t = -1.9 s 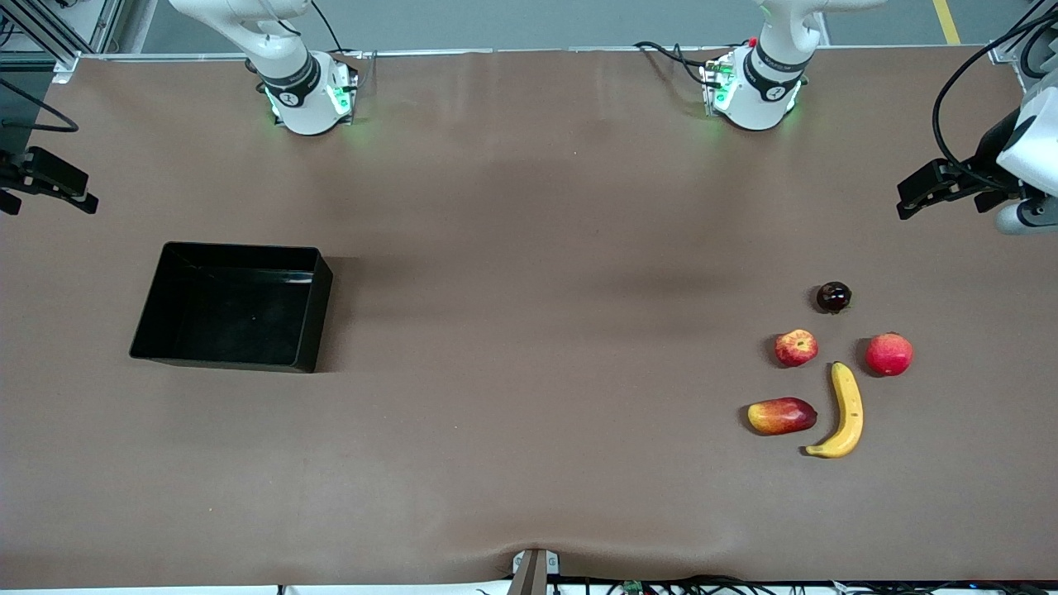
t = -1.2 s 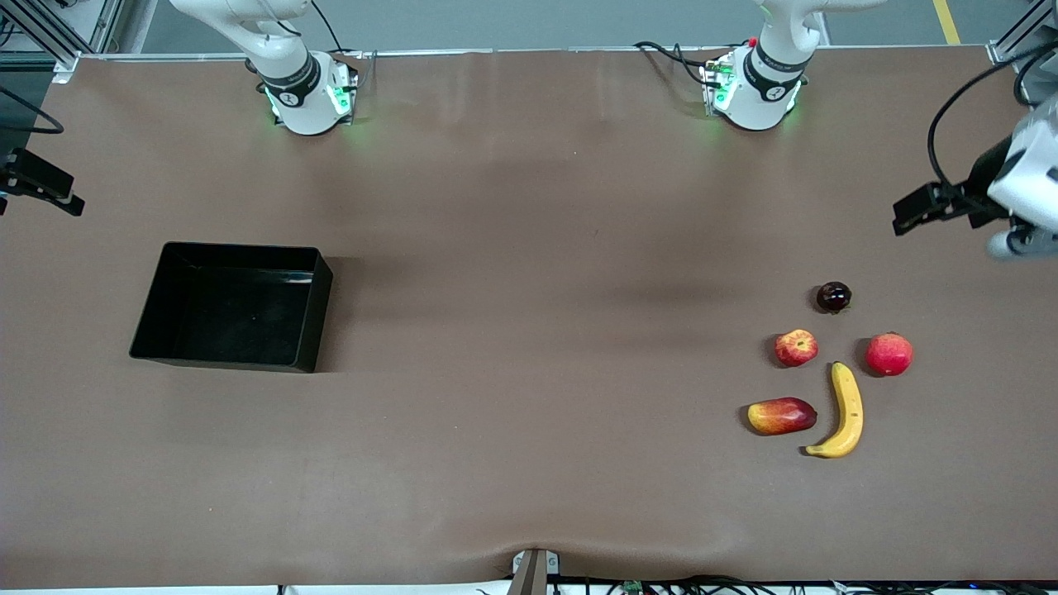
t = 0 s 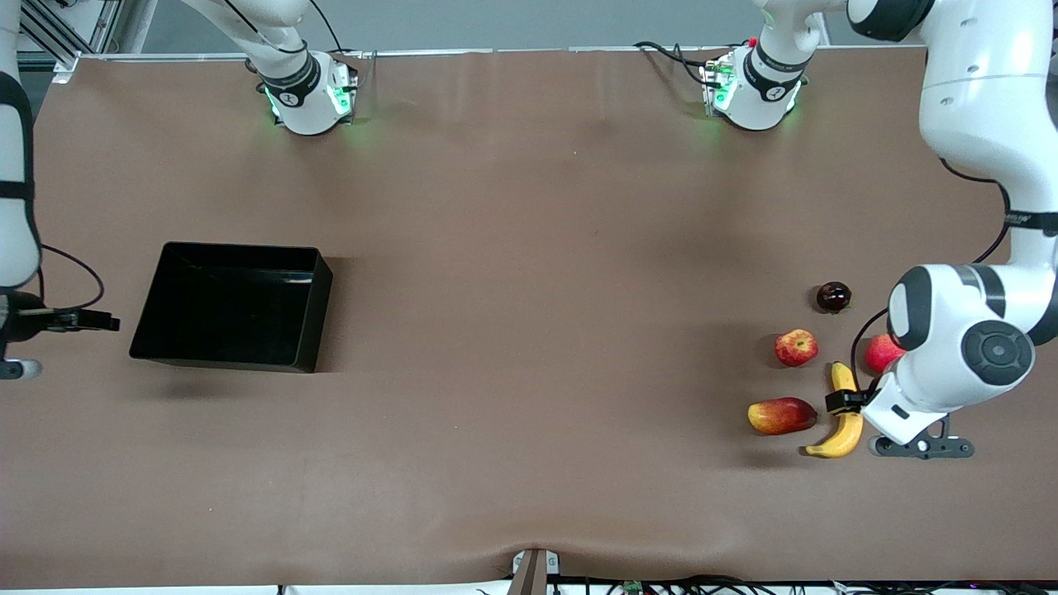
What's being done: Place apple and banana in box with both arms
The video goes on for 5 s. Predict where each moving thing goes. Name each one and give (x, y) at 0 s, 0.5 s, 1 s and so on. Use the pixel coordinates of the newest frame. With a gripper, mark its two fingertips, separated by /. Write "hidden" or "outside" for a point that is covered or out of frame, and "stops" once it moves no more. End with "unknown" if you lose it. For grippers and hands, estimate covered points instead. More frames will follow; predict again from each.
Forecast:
black box: (231, 307) (231, 307) (222, 296) (224, 293) (275, 293) (400, 299) (504, 301) (555, 309) stops
red-yellow apple: (797, 347) (797, 347) (797, 347) (797, 347) (797, 347) (797, 347) (797, 347) (797, 347) (792, 347) (766, 340) (735, 334)
robot's left gripper: (837, 411)/(890, 411) (832, 425)/(884, 426) (819, 421)/(870, 423) (789, 382)/(837, 385) (777, 363)/(823, 365) (775, 360)/(820, 362) (774, 356)/(818, 358) (773, 352)/(810, 353) (769, 353)/(803, 352) (757, 351)/(794, 348) (705, 341)/(741, 335)
robot's right gripper: (63, 325)/(112, 324) (113, 322)/(144, 321) (139, 318)/(142, 318) (121, 312)/(124, 312) (179, 319)/(181, 319) (318, 321)/(320, 321) (417, 318)/(420, 318) (474, 320)/(476, 320) (461, 330)/(491, 331) (358, 363)/(408, 368) (232, 349)/(287, 359)

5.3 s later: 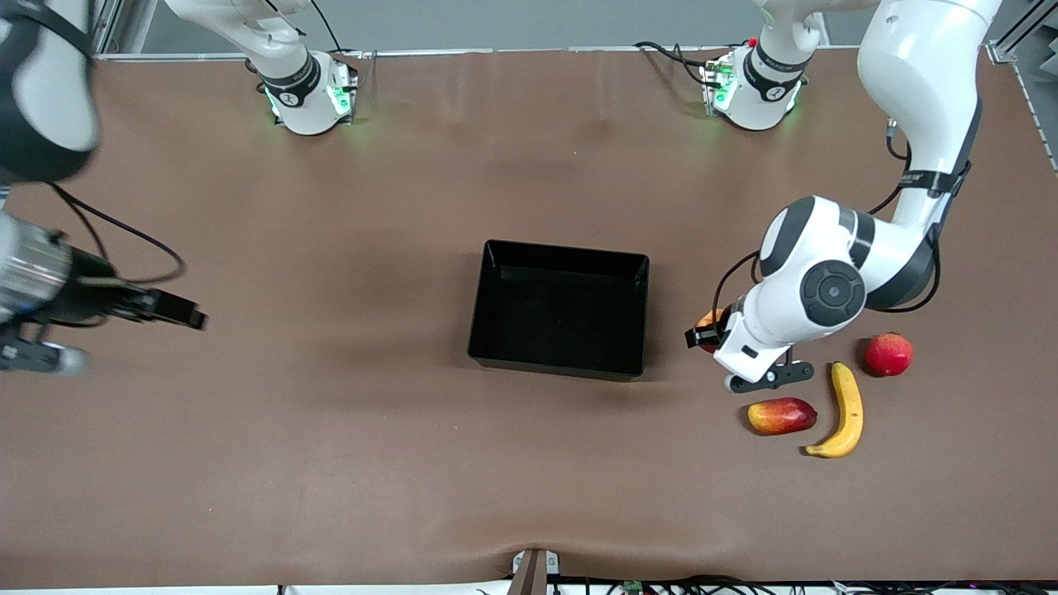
red-yellow apple: (716, 331) (685, 325) (655, 319) (621, 312) (595, 307) (587, 306) hidden hidden (597, 294) stops
robot's left gripper: (695, 341)/(731, 334) (663, 337)/(697, 329) (637, 333)/(671, 324) (606, 325)/(638, 317) (571, 322)/(603, 313) (568, 318)/(600, 309) (576, 301)/(607, 293) (578, 314)/(620, 301) (685, 359)/(732, 341) (799, 398)/(849, 387) (838, 419)/(889, 421)
robot's right gripper: (148, 317)/(204, 324) (36, 244)/(105, 246) (20, 188)/(93, 189) (4, 201)/(78, 198) stops

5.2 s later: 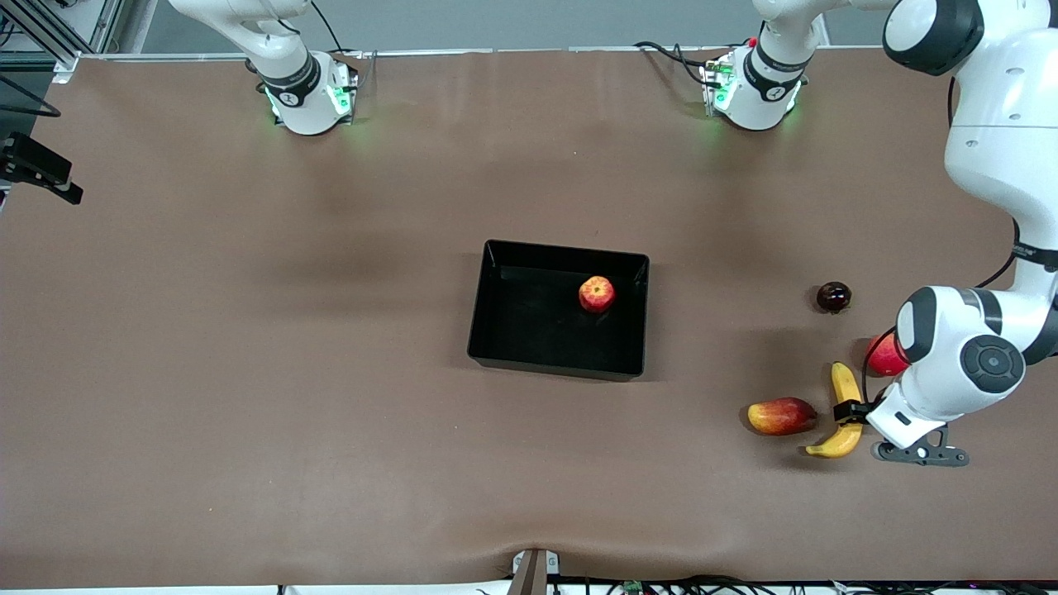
yellow banana: (843, 413) (843, 413) (849, 414) (855, 393) (811, 352) (704, 325) (605, 294) (568, 289) (547, 291) (544, 298) (543, 302)
robot's left gripper: (843, 423)/(893, 427) (839, 425)/(876, 428) (846, 425)/(864, 427) (852, 404)/(872, 407) (803, 364)/(822, 365) (698, 334)/(717, 335) (602, 296)/(620, 292) (560, 280)/(575, 271) (545, 289)/(559, 280) (548, 303)/(562, 295) (544, 301)/(558, 295)

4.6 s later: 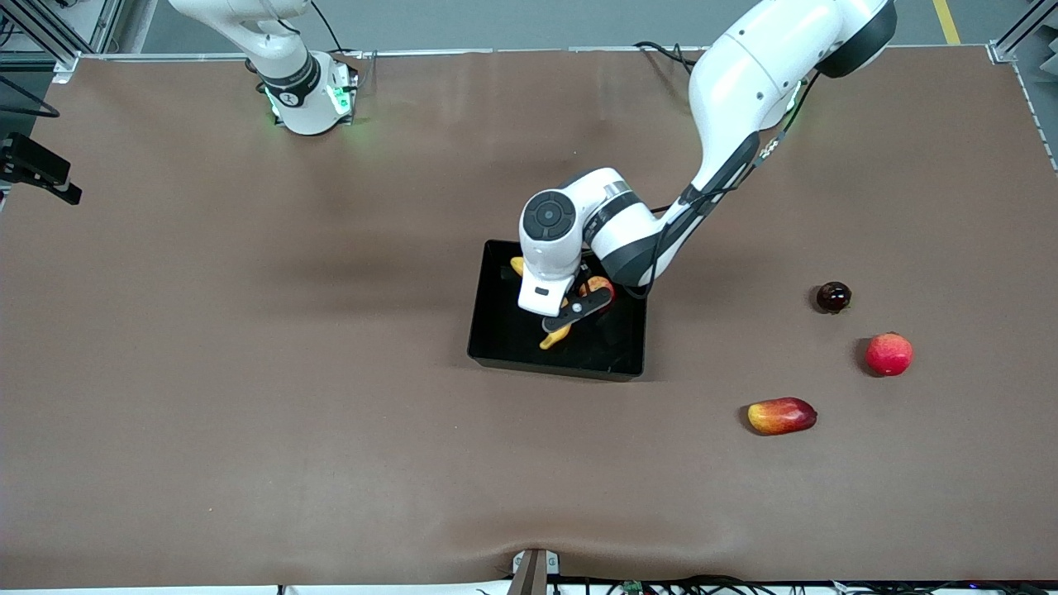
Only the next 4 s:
robot's left gripper: (547, 302)/(562, 295) (544, 303)/(560, 296) (542, 328)/(584, 310) (678, 340)/(730, 318) (827, 312)/(890, 292) (875, 246)/(947, 229) (909, 205)/(983, 195) (911, 193)/(984, 184) (905, 193)/(978, 184)
robot's right gripper: (2, 201)/(76, 198) (2, 201)/(76, 198) (2, 201)/(76, 198) (2, 201)/(76, 198) (2, 201)/(75, 198) (2, 201)/(75, 198) outside/(70, 199) outside/(53, 204) outside/(42, 206)

